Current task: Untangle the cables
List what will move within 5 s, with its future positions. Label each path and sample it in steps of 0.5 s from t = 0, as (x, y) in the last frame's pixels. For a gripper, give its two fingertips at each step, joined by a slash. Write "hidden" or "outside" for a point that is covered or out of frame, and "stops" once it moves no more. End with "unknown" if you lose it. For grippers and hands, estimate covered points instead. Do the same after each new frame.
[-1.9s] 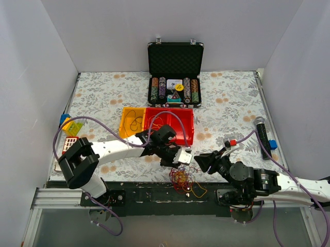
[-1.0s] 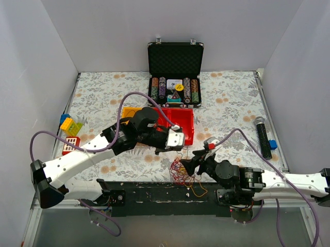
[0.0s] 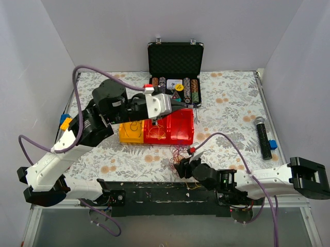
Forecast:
thin purple cable: (184, 145) (164, 100) (143, 65) (135, 68) (133, 78) (129, 82) (130, 87) (131, 94) (130, 103) (132, 116) (133, 120)
robot's left gripper: (186, 105)/(186, 106) (171, 52)/(172, 54) outside outside (118, 47)/(119, 48) (113, 39)/(114, 40) (118, 41)/(120, 41) (116, 47)/(118, 47) (110, 58)/(111, 58) (129, 88)/(130, 88) (136, 103)/(136, 103)
robot's right gripper: (174, 164)/(182, 160) (177, 171)/(185, 167) (175, 171)/(184, 167) (177, 171)/(184, 168) (179, 171)/(185, 168) (182, 173)/(188, 169) (181, 172)/(188, 169) (183, 172)/(189, 169) stops

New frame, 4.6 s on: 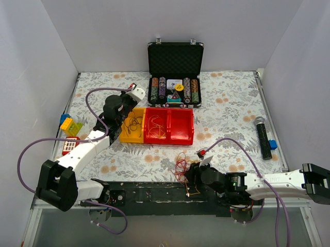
thin red cable: (181, 166) (182, 165) (183, 165) (182, 165) (182, 166) (182, 167) (182, 166) (181, 165) (183, 156) stops
thin red cable: (179, 171) (180, 171) (181, 170) (181, 170) (180, 171) (181, 171) (180, 171) (178, 170) (178, 162) (174, 158) (174, 164)
thin yellow cable: (191, 179) (192, 179) (192, 179) (192, 179) (192, 179) (192, 179) (191, 179) (189, 179) (186, 173) stops
robot's left gripper: (132, 91)/(133, 91) (136, 108)/(137, 109) (136, 117)/(137, 119) (129, 101)/(142, 115) (168, 145)/(169, 166) (179, 149)/(177, 167) (181, 160)/(179, 166) (180, 160)/(180, 161) (184, 143)/(184, 144) (185, 137)/(185, 138) (186, 131)/(186, 132)
robot's right gripper: (184, 172)/(190, 169) (185, 172)/(192, 169) (186, 171)/(193, 168) (184, 170)/(192, 166) (185, 168)/(191, 165) (183, 168)/(189, 165) (179, 166)/(184, 163) (178, 166)/(186, 161) (186, 161)/(197, 155) (183, 150)/(196, 142) (180, 150)/(187, 147)

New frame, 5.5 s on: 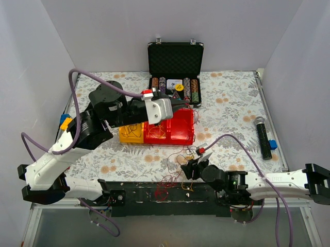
thin red cable: (188, 137) (190, 128) (189, 129) (188, 130) (189, 125) (180, 100) (171, 74) (167, 56) (155, 51) (190, 68) (191, 70)
thin purple cable: (185, 155) (184, 156) (182, 157) (179, 159) (180, 157) (177, 161) (174, 165) (174, 166) stops
robot's left gripper: (190, 102)/(190, 104) (191, 87)/(192, 88) (191, 93)/(191, 95) (190, 101)/(191, 103) (190, 94)/(190, 96) (183, 61)/(184, 63) (160, 20)/(162, 22) outside outside (172, 17)/(174, 18) (181, 26)/(183, 27)
robot's right gripper: (181, 166)/(188, 162) (183, 167)/(193, 163) (182, 154)/(196, 147) (179, 136)/(195, 125) (177, 128)/(183, 125) (173, 146)/(176, 144) (177, 168)/(183, 164) (174, 175)/(182, 170) (176, 175)/(184, 170) (180, 171)/(184, 169) (184, 172)/(188, 170)

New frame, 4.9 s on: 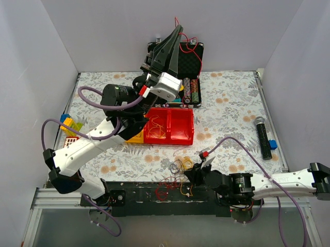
thin red cable: (191, 69) (190, 76) (187, 81) (185, 94) (183, 111) (183, 119) (184, 126) stops
robot's left gripper: (182, 26)/(184, 27) (187, 34)/(188, 35) (183, 37)/(184, 38) (184, 47)/(185, 47) (182, 76)/(183, 77) (189, 99)/(189, 100) (183, 113)/(184, 114) (182, 118)/(182, 119) (180, 122)/(183, 128) (177, 110)/(186, 127) (175, 142)/(177, 162)
robot's right gripper: (184, 171)/(188, 170) (185, 172)/(190, 170) (187, 171)/(191, 169) (187, 172)/(191, 170) (188, 172)/(192, 170) (189, 172)/(193, 170) (190, 171)/(194, 169) (191, 171)/(195, 169) (193, 171)/(197, 169) stops

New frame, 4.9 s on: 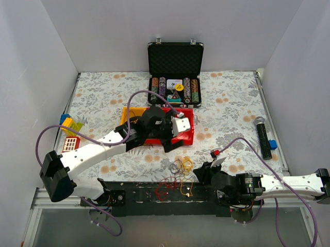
thin yellow cable: (186, 173) (186, 173) (186, 174) (186, 174) (187, 175) (187, 174) (187, 172) (186, 163) (179, 110) (170, 134) (171, 136)
thin purple cable: (176, 168) (176, 168) (176, 168) (177, 169) (178, 168) (180, 164) (182, 155) (188, 134) (178, 86) (172, 101) (173, 107)
robot's left gripper: (176, 126)/(181, 146) (179, 152)/(176, 171) (181, 164)/(179, 169) (186, 158)/(180, 169) (185, 161)/(185, 162) (188, 146)/(188, 148) (188, 142)/(188, 143) (195, 111)/(195, 113) (177, 62)/(178, 63) (169, 68)/(170, 70) (176, 79)/(177, 80)
robot's right gripper: (194, 170)/(198, 169) (194, 170)/(199, 169) (194, 169)/(199, 168) (194, 169)/(199, 167) (194, 169)/(200, 167) (184, 160)/(198, 152) (176, 150)/(187, 143) (174, 162)/(181, 158) (178, 170)/(184, 167) (173, 153)/(187, 145) (163, 146)/(176, 137)

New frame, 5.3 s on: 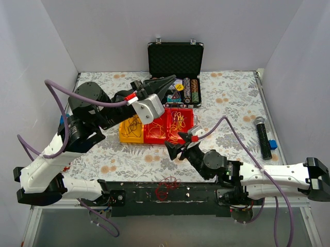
thin yellow cable: (177, 125) (179, 137) (178, 144) (187, 159) (187, 161) (189, 163) (191, 163) (191, 163) stops
thin purple cable: (176, 104) (177, 107) (174, 93) (166, 81) (137, 87) (134, 107) (136, 101) (139, 92) (138, 103) (134, 111) (130, 103)
robot's left gripper: (176, 76)/(177, 78) (175, 76)/(176, 78) (170, 60)/(171, 62) (150, 38)/(151, 39) (126, 67)/(127, 67) (125, 87)/(127, 88) (128, 86)/(129, 86) (128, 76)/(130, 77) (129, 85)/(130, 86) (122, 96)/(123, 96) (122, 83)/(123, 83)
robot's right gripper: (165, 140)/(178, 132) (169, 133)/(178, 129) (174, 147)/(174, 147) (182, 165)/(182, 165) (182, 164)/(182, 164) (184, 164)/(184, 164) (186, 164)/(186, 164) (186, 165)/(186, 165) (187, 164)/(187, 164) (189, 165)/(189, 165) (189, 166)/(189, 166)

